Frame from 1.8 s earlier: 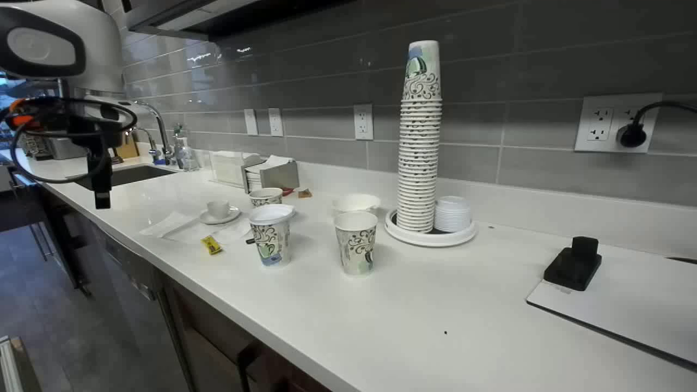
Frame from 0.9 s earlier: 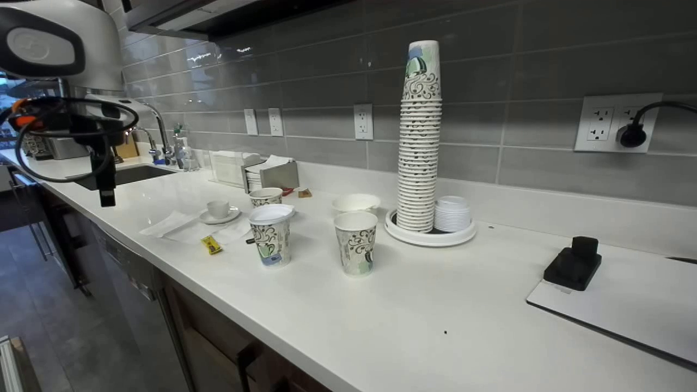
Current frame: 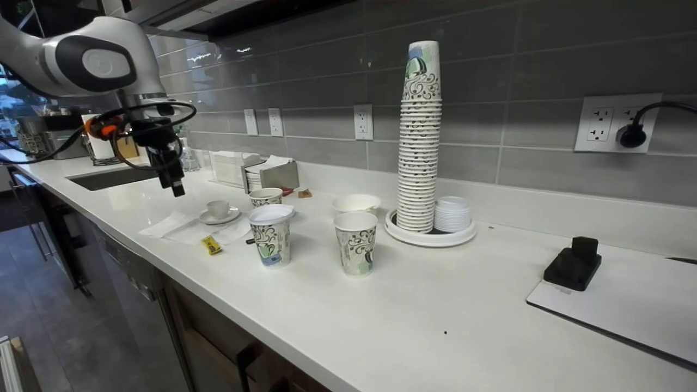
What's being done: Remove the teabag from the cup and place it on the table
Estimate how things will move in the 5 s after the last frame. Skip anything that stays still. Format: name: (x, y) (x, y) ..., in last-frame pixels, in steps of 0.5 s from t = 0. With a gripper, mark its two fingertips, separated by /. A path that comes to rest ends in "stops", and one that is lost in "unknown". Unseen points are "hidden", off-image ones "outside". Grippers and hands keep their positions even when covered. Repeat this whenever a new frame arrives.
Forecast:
gripper: (180, 194)/(169, 187) (181, 195)/(170, 188) (187, 213)/(176, 203) (203, 232)/(193, 221) (212, 232)/(201, 220) (230, 238)/(216, 225) (243, 242)/(229, 229) (255, 244)/(243, 232) (257, 242)/(245, 232) (253, 239)/(240, 230) (252, 238)/(241, 230)

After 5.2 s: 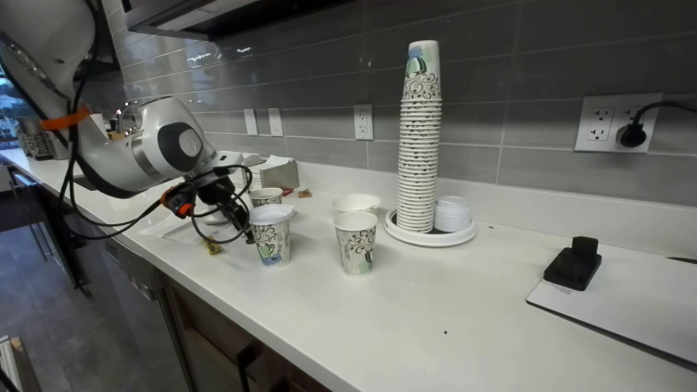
gripper: (251, 237)/(241, 229) (248, 242)/(238, 234) (251, 243)/(243, 235) (256, 243)/(249, 236) (253, 239)/(250, 235) (253, 238)/(253, 237) (253, 240)/(253, 240) (242, 244)/(242, 244) (239, 229)/(239, 229) (233, 208)/(233, 208) (239, 184)/(238, 183)

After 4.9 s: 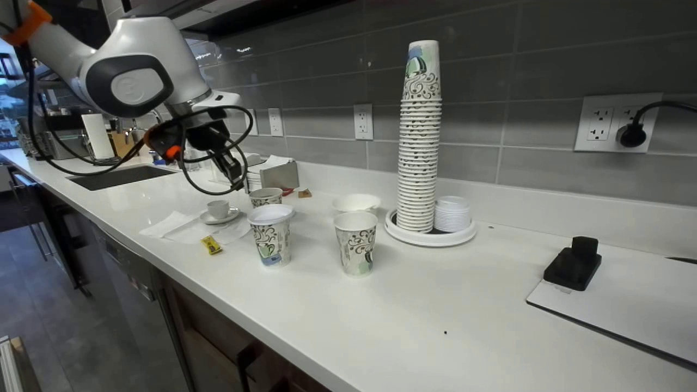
teabag with string and dark tag: (266, 215) (265, 212) (265, 210) (264, 208) (263, 201) (263, 198) (264, 202) (264, 206) (265, 200) (274, 192) (273, 193)
gripper: (239, 188)/(239, 188) (237, 169)/(237, 168) (238, 164)/(238, 164) (238, 164)/(238, 164) (243, 151)/(243, 151) (253, 132)/(252, 132) (254, 133)/(254, 133) (255, 158)/(255, 158) (258, 146)/(258, 146) (266, 121)/(266, 121) (256, 124)/(256, 124)

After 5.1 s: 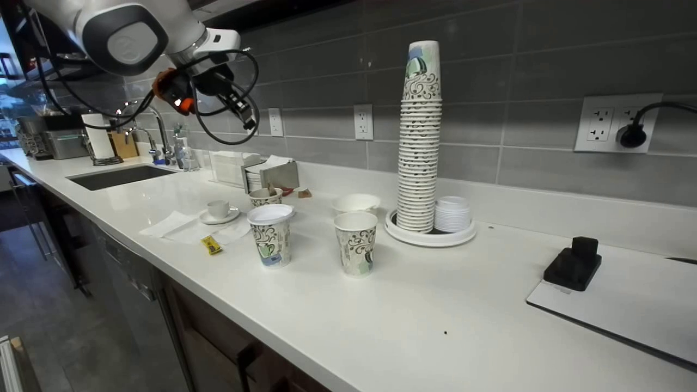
teabag with string and dark tag: (271, 194) (268, 202) (267, 209) hidden hidden hidden hidden hidden hidden hidden hidden
gripper: (252, 127)/(252, 127) (247, 148)/(247, 147) (257, 157)/(257, 157) (279, 167)/(279, 167) (288, 179)/(285, 176) (292, 176)/(282, 169) (296, 175)/(285, 177) (280, 184)/(266, 187) (254, 196)/(233, 196) (221, 204)/(195, 196) (225, 198)/(203, 188)

